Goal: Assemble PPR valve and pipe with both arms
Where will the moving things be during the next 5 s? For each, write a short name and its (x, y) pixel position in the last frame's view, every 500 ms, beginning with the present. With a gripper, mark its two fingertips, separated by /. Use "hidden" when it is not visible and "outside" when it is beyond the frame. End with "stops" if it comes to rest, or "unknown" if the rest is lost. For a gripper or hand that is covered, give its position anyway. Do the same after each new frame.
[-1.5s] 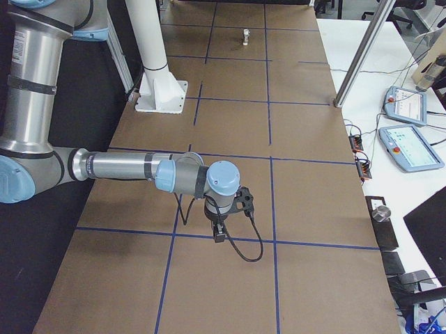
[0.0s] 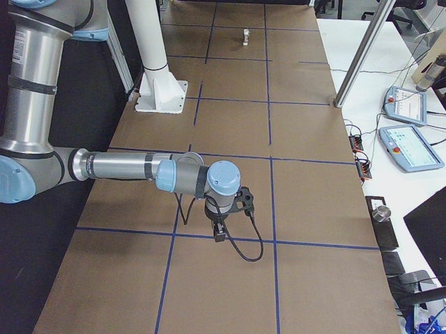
white PPR valve: (246, 37) (246, 37) (246, 37) (246, 37) (246, 37) (246, 37) (246, 45) (246, 58) (247, 71) (244, 81) (242, 89)
robot's left gripper: outside/(249, 4) (254, 8)/(250, 14) (250, 23)/(249, 29) (246, 30)/(245, 37) (245, 32)/(245, 37) (245, 34)/(245, 37) (249, 32)/(248, 35) (249, 46)/(248, 48) (247, 65)/(246, 68) (243, 77)/(243, 80) (242, 84)/(241, 88)

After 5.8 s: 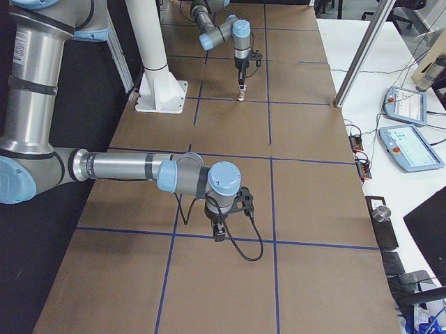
robot's left gripper: (241, 88)/(241, 91) (241, 88)/(241, 91) (242, 86)/(240, 94) (245, 80)/(242, 90) (251, 61)/(246, 69) (249, 32)/(245, 39) (248, 3)/(244, 10) outside/(240, 2) stops
robot's right gripper: (211, 211)/(216, 236) (211, 211)/(216, 236) (211, 211)/(216, 236) (212, 211)/(217, 235) (214, 210)/(220, 234) (217, 208)/(224, 231) (232, 191)/(241, 213) (236, 159)/(241, 179) (235, 168)/(241, 186) (234, 178)/(240, 196) (231, 178)/(238, 195)

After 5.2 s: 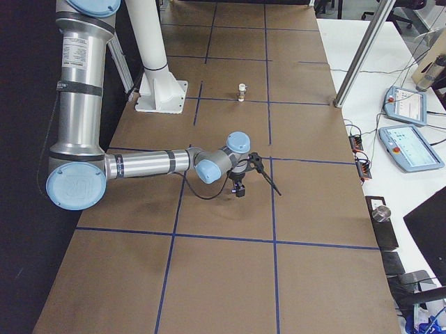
small metal pipe fitting: (236, 191) (236, 190) (238, 169) (241, 138) (245, 107) (241, 83) (240, 77) (240, 79) stops
robot's right gripper: (231, 178)/(238, 195) (234, 179)/(240, 194) (237, 183)/(239, 188) (246, 150)/(247, 154) (246, 103)/(246, 107) (241, 78)/(241, 82) (243, 71)/(243, 74) (242, 75)/(242, 78) (241, 77)/(241, 80) stops

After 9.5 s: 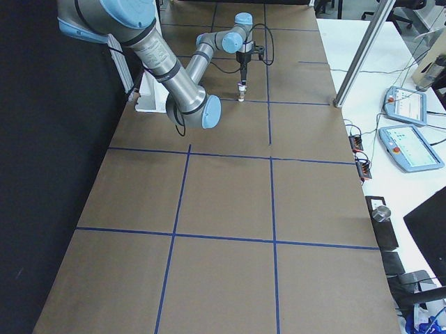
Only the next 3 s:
robot's right gripper: (244, 75)/(244, 85) (254, 73)/(255, 84) (267, 91)/(271, 104) (264, 132)/(274, 147) (244, 177)/(257, 197) (221, 200)/(232, 222) (217, 203)/(227, 226)

